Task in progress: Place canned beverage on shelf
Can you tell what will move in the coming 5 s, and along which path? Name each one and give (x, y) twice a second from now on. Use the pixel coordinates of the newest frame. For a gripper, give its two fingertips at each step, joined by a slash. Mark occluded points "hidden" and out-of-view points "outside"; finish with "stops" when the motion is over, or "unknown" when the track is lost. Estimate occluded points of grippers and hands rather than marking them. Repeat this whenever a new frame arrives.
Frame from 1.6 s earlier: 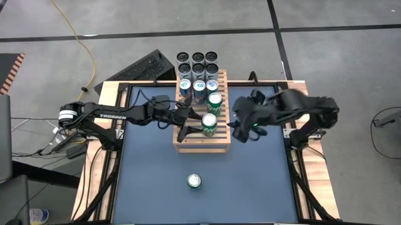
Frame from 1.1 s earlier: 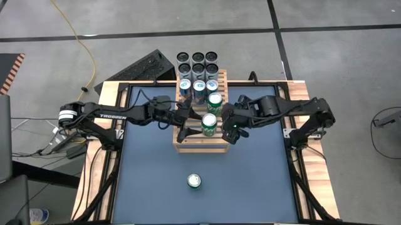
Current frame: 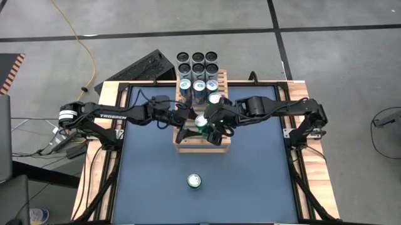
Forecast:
green soda can: (203, 125) (203, 125) (202, 124) (201, 126) (200, 129) (198, 130) (193, 129) (195, 127) (196, 117) (187, 109) (182, 108)
robot's left gripper: (205, 122)/(202, 134) (206, 123)/(202, 135) (205, 125)/(202, 135) (206, 123)/(202, 133) (205, 124)/(202, 134) (202, 124)/(199, 135) (196, 124)/(193, 137) (195, 122)/(193, 135) (201, 118)/(197, 131) (198, 106)/(192, 123) (189, 103)/(183, 121)
robot's right gripper: (205, 128)/(209, 117) (202, 129)/(206, 118) (200, 131)/(204, 120) (204, 125)/(207, 113) (221, 137)/(226, 125) (225, 146)/(230, 134) (224, 147)/(229, 135) (224, 147)/(229, 135) (223, 137)/(230, 125) (207, 130)/(215, 116) (189, 117)/(194, 101)

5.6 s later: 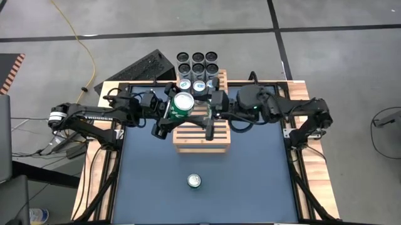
green soda can: (181, 106) (180, 107) (180, 109) (179, 110) (180, 113) (184, 116) (187, 125) (186, 132) (184, 131) stops
robot's left gripper: (189, 101)/(184, 119) (189, 101)/(183, 119) (193, 106)/(189, 124) (183, 108)/(180, 124) (188, 119)/(182, 135) (175, 122)/(171, 136) (171, 107)/(165, 123) (181, 111)/(176, 127) (182, 116)/(175, 132) (188, 118)/(181, 134) (190, 118)/(183, 133)
robot's right gripper: (181, 115)/(184, 98) (178, 111)/(182, 96) (180, 111)/(183, 100) (180, 112)/(183, 102) (181, 110)/(184, 100) (183, 116)/(186, 106) (187, 126)/(188, 116) (186, 134)/(188, 124) (185, 133)/(186, 123) stops

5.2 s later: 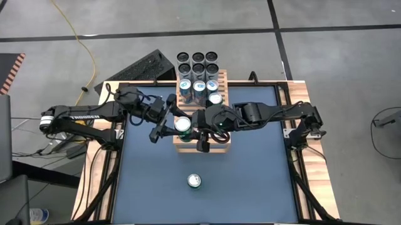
green soda can: (184, 129) (183, 122) (182, 115) (186, 111) (190, 106) (191, 104) (191, 105) (192, 105) (193, 105) stops
robot's left gripper: (190, 119)/(184, 132) (190, 118)/(184, 131) (184, 104)/(182, 117) (188, 101)/(191, 114) (194, 95)/(197, 108) (191, 92)/(197, 103) (191, 94)/(198, 104) (190, 93)/(198, 102) (193, 94)/(201, 102) stops
robot's right gripper: (184, 132)/(185, 122) (183, 134)/(186, 119) (201, 126)/(205, 111) (226, 109)/(235, 95) (226, 113)/(235, 99) stops

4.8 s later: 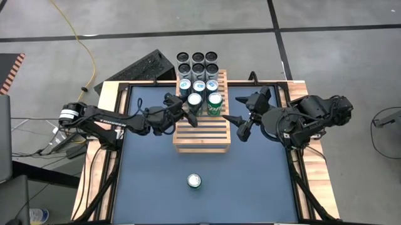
robot's right gripper: (226, 114)/(235, 100) (226, 114)/(235, 100) (226, 114)/(235, 100) (226, 114)/(235, 100) (226, 114)/(235, 100) (226, 114)/(235, 100) (226, 114)/(235, 100) (226, 116)/(235, 101) (225, 121)/(233, 106) (222, 126)/(229, 111) (221, 126)/(228, 111)

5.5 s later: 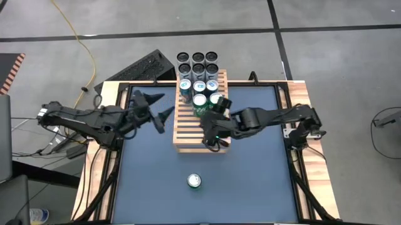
robot's left gripper: (166, 94)/(175, 106) (161, 97)/(171, 108) (161, 98)/(171, 109) (162, 98)/(172, 109) (162, 98)/(172, 109) (162, 99)/(172, 109) (162, 99)/(172, 110) (171, 101)/(181, 112) (175, 104)/(185, 115) stops
robot's right gripper: (202, 123)/(208, 110) (199, 117)/(199, 116) (200, 110)/(200, 110) (203, 110)/(203, 110) (196, 105)/(196, 105) (198, 111)/(198, 111) (205, 104)/(205, 104) (200, 103)/(200, 103) (199, 106)/(199, 106) (204, 103)/(204, 103) (196, 105)/(196, 105)

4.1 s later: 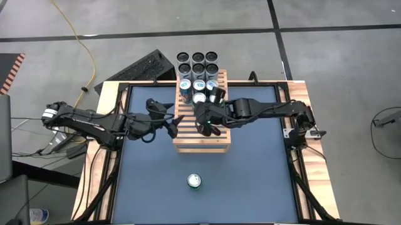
robot's left gripper: (175, 104)/(185, 115) (176, 105)/(185, 116) (176, 105)/(185, 117) (176, 104)/(185, 116) (181, 102)/(186, 106) (191, 106)/(191, 106) (196, 114)/(196, 114) (188, 141)/(188, 142) (183, 168)/(179, 180) (201, 178)/(198, 194) (203, 178)/(199, 193)
robot's right gripper: (200, 106)/(200, 106) (201, 105)/(201, 105) (196, 107)/(196, 107) (203, 109)/(203, 109) (210, 114)/(210, 114) (217, 113)/(217, 113) (216, 117)/(216, 117) (223, 133)/(223, 133) (228, 150)/(228, 149) (230, 159)/(231, 154) (231, 160)/(231, 155)

